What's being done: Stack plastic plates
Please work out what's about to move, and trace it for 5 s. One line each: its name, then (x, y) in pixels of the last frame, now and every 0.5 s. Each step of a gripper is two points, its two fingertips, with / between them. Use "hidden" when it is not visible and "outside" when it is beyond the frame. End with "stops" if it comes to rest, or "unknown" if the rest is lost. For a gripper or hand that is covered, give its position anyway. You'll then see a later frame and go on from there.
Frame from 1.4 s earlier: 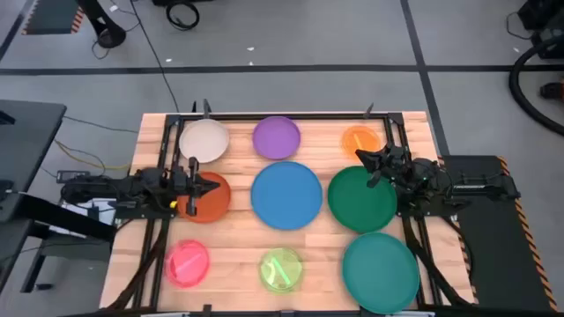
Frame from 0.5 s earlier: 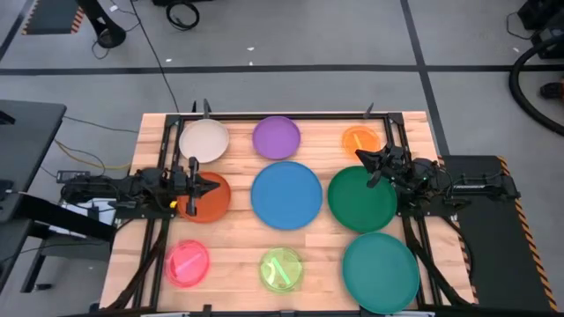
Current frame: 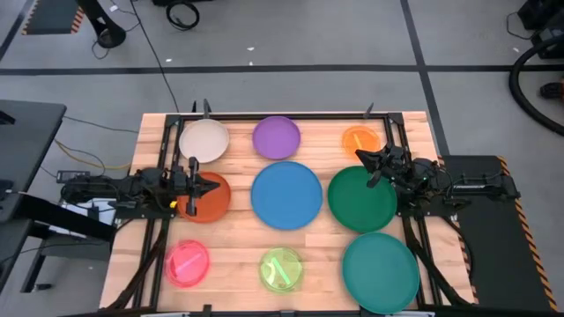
robot's right gripper: (355, 151)/(356, 150) (355, 151)/(356, 150) (355, 151)/(356, 150) (355, 150)/(356, 150) (363, 143)/(363, 142) (331, 165)/(332, 164) (328, 221)/(329, 220) (337, 229)/(338, 227) (339, 221)/(340, 218) (339, 225)/(342, 217) (338, 220)/(345, 207)

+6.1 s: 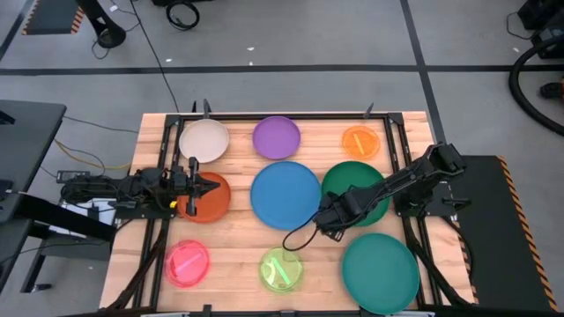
large dark green plate: (356, 194) (354, 194) (355, 194) (356, 189) (358, 189) (361, 225) (363, 255) (372, 268) (380, 269) (381, 260) (375, 252)
robot's right gripper: (337, 220)/(343, 209) (337, 227)/(342, 216) (339, 222)/(343, 212) (343, 218)/(345, 214) (346, 211)/(346, 210) (361, 254)/(361, 253) (370, 295)/(370, 294) (376, 310)/(376, 309) (386, 315)/(386, 314) (390, 294)/(390, 291) (388, 296)/(388, 283)

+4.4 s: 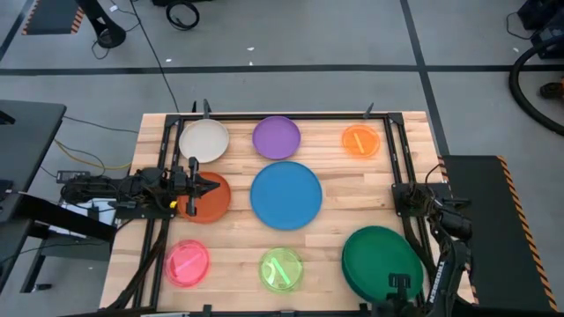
large dark green plate: (382, 262) (375, 252) stops
robot's right gripper: (391, 300)/(391, 299) (392, 296)/(392, 286) (367, 279)/(368, 266) (358, 250)/(359, 238) (351, 248)/(354, 238) (349, 247)/(351, 237) (319, 251)/(319, 238) (301, 244)/(301, 232) (331, 276)/(335, 266) (340, 283)/(347, 272) (343, 279)/(350, 269)

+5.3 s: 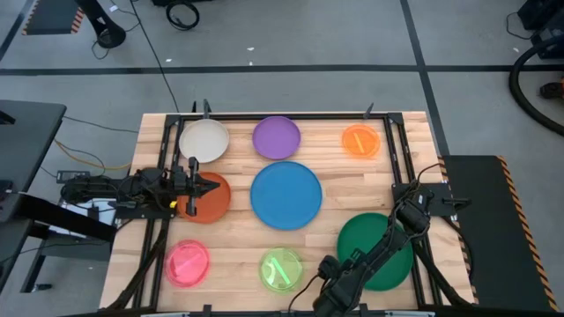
large dark green plate: (375, 252) (363, 245) (336, 224) (309, 204) (288, 188) stops
purple plate: (276, 137) (276, 137) (276, 137) (276, 137) (276, 137) (276, 137) (276, 137) (276, 137) (276, 137) (275, 137) (263, 135)
robot's right gripper: (347, 274)/(351, 269) (342, 272)/(343, 271) (305, 237)/(305, 235) (295, 219)/(295, 218) (294, 221)/(294, 217) (287, 230)/(286, 220) (256, 219)/(256, 208) (271, 137)/(276, 129) (295, 129)/(303, 125) (292, 137)/(298, 135) (286, 131)/(287, 131)

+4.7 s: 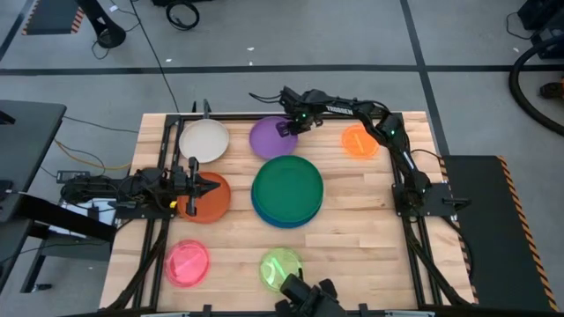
purple plate: (273, 138) (256, 132) (276, 153) (285, 185) stops
robot's left gripper: (220, 184)/(220, 185) (220, 184)/(220, 185) (220, 184)/(220, 185) (220, 184)/(220, 185) (220, 184)/(220, 185) (219, 183)/(219, 184) (214, 195)/(214, 195) (234, 218)/(233, 218) (232, 217)/(233, 220) (230, 208)/(236, 217) (222, 205)/(228, 211)
robot's right gripper: (292, 135)/(295, 134) (277, 126)/(277, 126) (296, 138)/(297, 138) (303, 171)/(303, 171) (311, 170)/(311, 170) (309, 172)/(310, 171) (307, 162)/(310, 159) (293, 166)/(297, 162) (295, 180)/(298, 175) (294, 184)/(297, 179) (294, 184)/(297, 179)

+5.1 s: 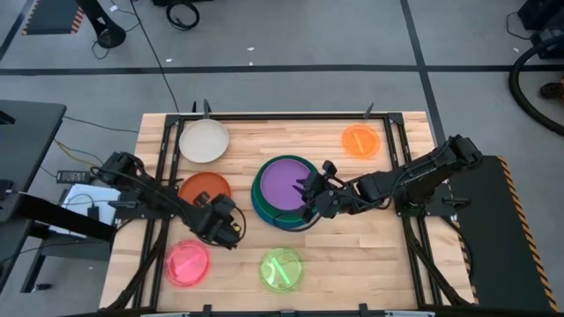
red-orange plate: (204, 197) (203, 195) (243, 190) (278, 183) (289, 179) stops
white plate: (204, 140) (204, 140) (204, 140) (204, 140) (204, 140) (204, 140) (204, 140) (203, 139) (203, 139) (203, 139) (244, 161)
robot's left gripper: (223, 207)/(228, 213) (222, 211)/(223, 213) (244, 221)/(244, 222) (284, 205)/(284, 205) (285, 201)/(285, 203) (284, 197)/(284, 202) (252, 179)/(253, 189) (223, 151)/(229, 158) (221, 146)/(228, 151) (223, 154)/(224, 154) (240, 180)/(240, 181)
robot's right gripper: (293, 186)/(296, 181) (293, 187)/(296, 182) (299, 200)/(301, 194) (307, 211)/(309, 205) (308, 211)/(311, 205) (308, 211)/(311, 205) (308, 216)/(310, 210) (305, 209)/(307, 203) (299, 202)/(301, 197) (299, 202)/(301, 197) (302, 212)/(303, 205)

